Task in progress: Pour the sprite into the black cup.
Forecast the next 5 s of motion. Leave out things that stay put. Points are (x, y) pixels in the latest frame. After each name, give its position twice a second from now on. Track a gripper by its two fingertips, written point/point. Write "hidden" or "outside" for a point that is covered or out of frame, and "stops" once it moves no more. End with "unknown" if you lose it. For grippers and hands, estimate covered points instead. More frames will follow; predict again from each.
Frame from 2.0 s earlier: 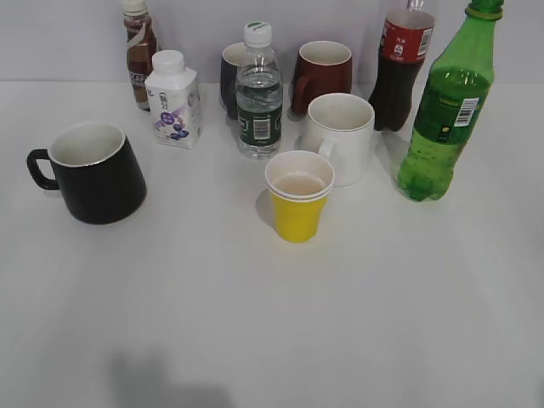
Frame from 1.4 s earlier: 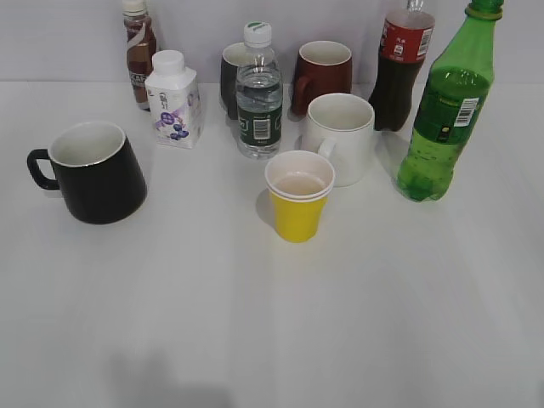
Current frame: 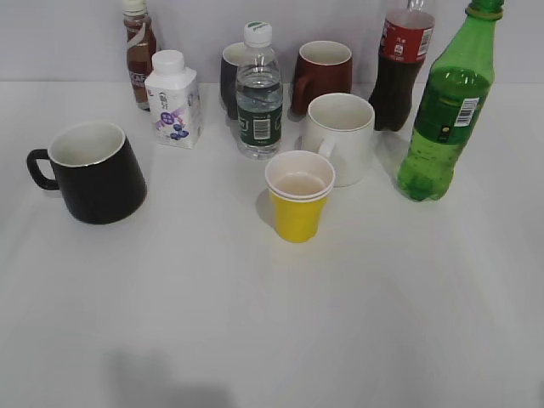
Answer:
black mug with white interior: (93, 173) (93, 173) (93, 173) (93, 173) (80, 154) (66, 134) (52, 115) (49, 113) (48, 113) (88, 133) (176, 154)
green Sprite bottle: (449, 104) (449, 104) (449, 104) (449, 104) (449, 104) (449, 104) (449, 104) (449, 104) (450, 104) (444, 101) (428, 53)
robot's left gripper: outside outside outside/(27, 179) (25, 157)/(51, 160) (53, 152)/(57, 153) (22, 88)/(25, 89) (2, 73)/(6, 74) outside/(3, 72) outside/(3, 72) (41, 87)/(45, 89) (140, 97)/(144, 100)
robot's right gripper: outside outside outside outside outside outside outside (537, 129)/outside (451, 124)/(508, 109) (413, 107)/(444, 98) (394, 64)/(426, 30)

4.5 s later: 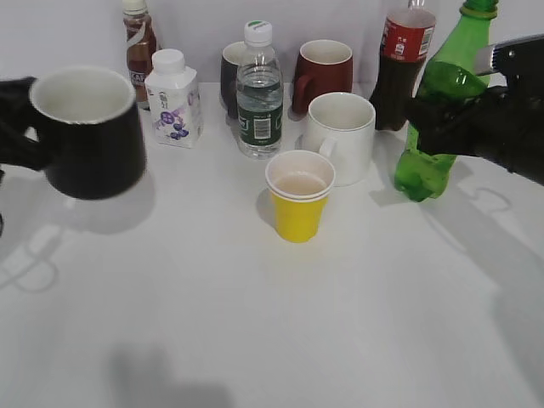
black mug with white interior: (85, 132) (172, 153) (200, 124) (213, 117) (214, 118) (214, 120) (213, 122) (213, 125) (218, 158) (224, 187) (231, 181)
green Sprite bottle: (445, 103) (428, 55) (382, 36) (366, 22) (361, 10) (360, 9) (360, 8) (360, 8) (359, 24) (357, 56) (347, 85)
robot's left gripper: (37, 85)/(41, 87) (137, 98)/(141, 101) (162, 68)/(166, 71) (173, 57)/(177, 60) (173, 60)/(177, 63) (173, 62)/(177, 65) (173, 64)/(176, 67) (172, 66)/(175, 69) (180, 100)/(183, 103) (190, 135)/(193, 138) (198, 120)/(201, 123)
robot's right gripper: (413, 107)/(444, 99) (396, 67)/(428, 34) (353, 56)/(368, 4) (366, 34)/outside (362, 18)/outside (359, 13)/outside (359, 10)/outside (359, 10)/outside (356, 38)/outside (352, 60)/(345, 8) (347, 124)/(348, 76)

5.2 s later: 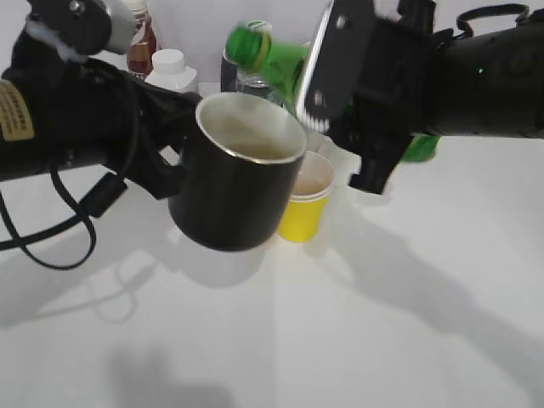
black mug with white interior: (233, 170) (111, 130) (111, 153) (111, 176) (110, 194) stops
green Sprite bottle: (340, 95) (465, 41) (464, 51) (462, 61) (464, 82) (462, 109) (458, 114) stops
robot's left gripper: (195, 106)/(198, 109) (59, 90)/(63, 91) (66, 162)/(70, 162) (63, 172)/(73, 173) (45, 190)/(64, 192) (26, 180)/(46, 183) outside outside stops
robot's right gripper: (323, 121)/(337, 75) (436, 18)/(475, 3) (431, 44)/(467, 35) (430, 47)/(465, 38) (433, 67)/(468, 62) (424, 120)/(467, 109) outside outside stops

